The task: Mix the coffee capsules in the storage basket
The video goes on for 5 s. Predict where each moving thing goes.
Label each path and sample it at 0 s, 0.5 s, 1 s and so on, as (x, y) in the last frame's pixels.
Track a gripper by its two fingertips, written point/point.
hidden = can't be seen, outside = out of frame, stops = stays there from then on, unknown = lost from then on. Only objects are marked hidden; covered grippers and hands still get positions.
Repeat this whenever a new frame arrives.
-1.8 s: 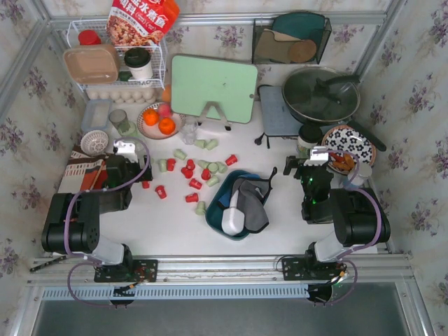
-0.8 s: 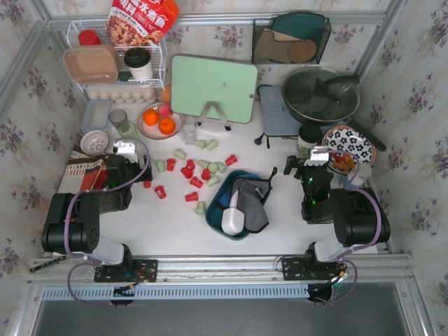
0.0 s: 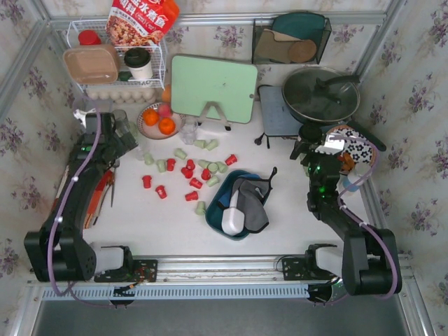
white plastic scoop: (233, 214) (233, 214) (233, 214) (233, 214) (234, 214) (235, 210) (239, 205) (256, 210) (269, 220) (276, 225) (285, 220)
robot's left gripper: (109, 156)/(132, 143) (111, 161)/(135, 151) (113, 168)/(137, 160) (111, 170)/(133, 160) (111, 170)/(133, 159) (111, 170)/(133, 159) (111, 170)/(133, 159) (131, 175)/(152, 169) (144, 180)/(166, 177) (155, 179)/(178, 180) (165, 179)/(187, 183)
robot's right gripper: (297, 141)/(321, 145) (266, 143)/(287, 141) (225, 186)/(243, 184) (224, 199)/(236, 198) (226, 201)/(236, 201) (226, 197)/(232, 197) (225, 184)/(231, 183) (250, 193)/(258, 190) (255, 201)/(265, 197) (260, 198)/(270, 196) (265, 199)/(279, 198)

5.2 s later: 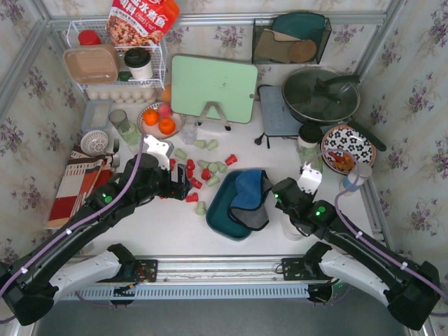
white plastic scoop: (290, 218) (290, 217) (284, 213) (312, 201) (335, 205) (338, 209) stops
blue and grey cloth: (250, 200) (250, 200) (250, 200) (250, 200) (250, 200) (250, 200) (250, 200) (250, 200) (248, 196) (243, 187) (234, 184)
robot's left gripper: (169, 178)/(191, 184) (164, 181)/(186, 188) (153, 183)/(174, 189) (151, 182)/(173, 187) (156, 182)/(179, 187) (176, 179)/(198, 187) (226, 179)/(246, 193) (236, 187)/(255, 200) (246, 186)/(246, 186) (241, 170)/(241, 170) (236, 167)/(236, 167)
robot's right gripper: (282, 198)/(296, 202) (276, 203)/(294, 206) (287, 202)/(292, 203) (327, 188)/(333, 192) (360, 203)/(361, 209) (354, 196)/(359, 219) (352, 166)/(365, 184) (321, 166)/(338, 176) (311, 167)/(328, 175) (292, 163)/(308, 164) (251, 166)/(267, 147)

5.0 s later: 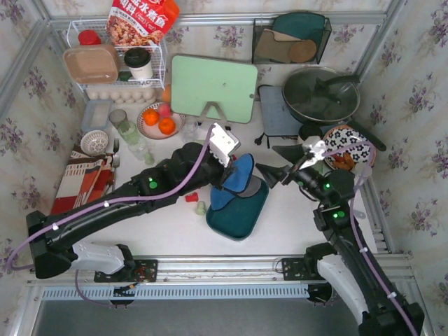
white plastic scoop: (339, 207) (339, 207) (339, 207) hidden hidden (339, 207) hidden hidden hidden (349, 212) (349, 212)
blue and grey cloth: (235, 183) (225, 195) (230, 179) (285, 166) (301, 183) (306, 200) (310, 195) (314, 190) (319, 182) stops
robot's left gripper: (237, 167)/(237, 167) (226, 183)/(226, 183) (210, 174)/(215, 181) (165, 164)/(182, 173) (168, 175)/(184, 183) (163, 176)/(180, 183) (165, 176)/(181, 183) (167, 175)/(184, 183) (180, 178)/(195, 187) (212, 189)/(219, 194) (218, 201)/(222, 204)
robot's right gripper: (256, 164)/(272, 146) (218, 196)/(225, 168) (225, 168)/(225, 168) (294, 148)/(295, 148) (302, 184)/(302, 184) (325, 190)/(326, 191) (326, 181)/(335, 188) (319, 154)/(338, 168) (299, 150)/(318, 155) (271, 169)/(289, 169) (269, 176)/(285, 176)

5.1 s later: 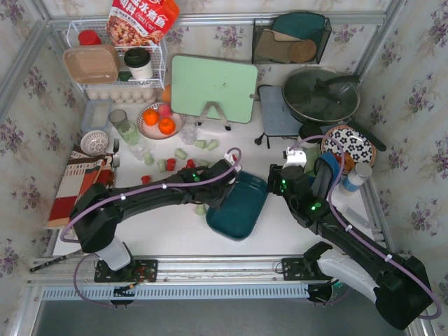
teal storage basket: (237, 205) (238, 206) (239, 206) (246, 193) (252, 179) (253, 168) (262, 163) (262, 165) (262, 162) (261, 159) (258, 158)
robot's left gripper: (217, 201)/(222, 204) (208, 198)/(215, 202) (217, 203)/(218, 204) (225, 189)/(225, 189) (230, 179)/(230, 179) (220, 174)/(231, 176) (171, 174)/(190, 177) (161, 180)/(179, 183) (159, 181)/(178, 184) (163, 181)/(181, 185) (170, 181)/(188, 185)
robot's right gripper: (269, 177)/(285, 176) (266, 180)/(283, 179) (265, 182)/(281, 181) (267, 178)/(281, 179) (268, 183)/(274, 184) (272, 177)/(272, 177) (285, 171)/(285, 171) (278, 166)/(278, 166) (277, 164)/(286, 164) stops

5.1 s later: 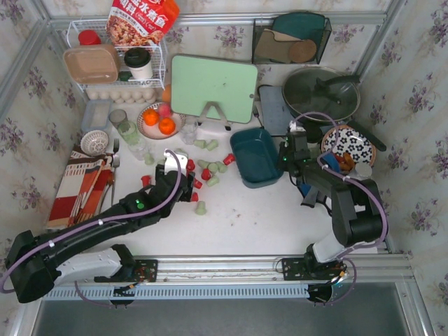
green coffee capsule: (201, 208) (201, 208) (201, 208) (201, 208) hidden hidden hidden hidden (247, 155) (248, 158) (249, 159)
robot's left gripper: (172, 179)/(189, 184) (172, 179)/(190, 183) (177, 179)/(194, 184) (187, 189)/(203, 194) (190, 207)/(205, 209) (194, 210)/(207, 211) (205, 200)/(213, 201) (228, 156)/(235, 158) (244, 144)/(252, 147) (240, 144)/(251, 148) (208, 150)/(222, 153)
robot's right gripper: (277, 163)/(281, 163) (274, 149)/(280, 148) (273, 142)/(290, 141) (268, 159)/(286, 158) (267, 155)/(284, 154) (264, 157)/(281, 155) (265, 157)/(282, 155) (272, 156)/(289, 155) stops

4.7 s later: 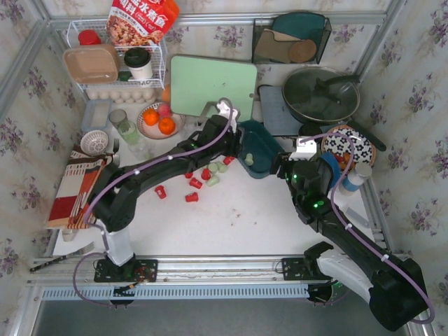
red coffee capsule: (192, 197) hidden hidden hidden hidden hidden hidden (256, 145) (264, 150) (269, 152) (270, 152)
robot's left gripper: (231, 142)/(243, 147) (189, 166)/(203, 170) (177, 194)/(194, 196) (176, 196)/(199, 197) (185, 199)/(198, 200) (192, 187)/(202, 187) (229, 150)/(238, 153) (246, 145)/(260, 150) (238, 142)/(258, 150) (194, 152)/(217, 159) (147, 188)/(173, 191)
robot's right gripper: (273, 155)/(291, 155) (272, 155)/(290, 155) (271, 156)/(290, 156) (269, 157)/(289, 156) (268, 157)/(288, 156) (268, 157)/(288, 156) (274, 157)/(294, 157) (278, 155)/(298, 156) (276, 155)/(297, 156) (262, 160)/(280, 158) (224, 172)/(241, 164)

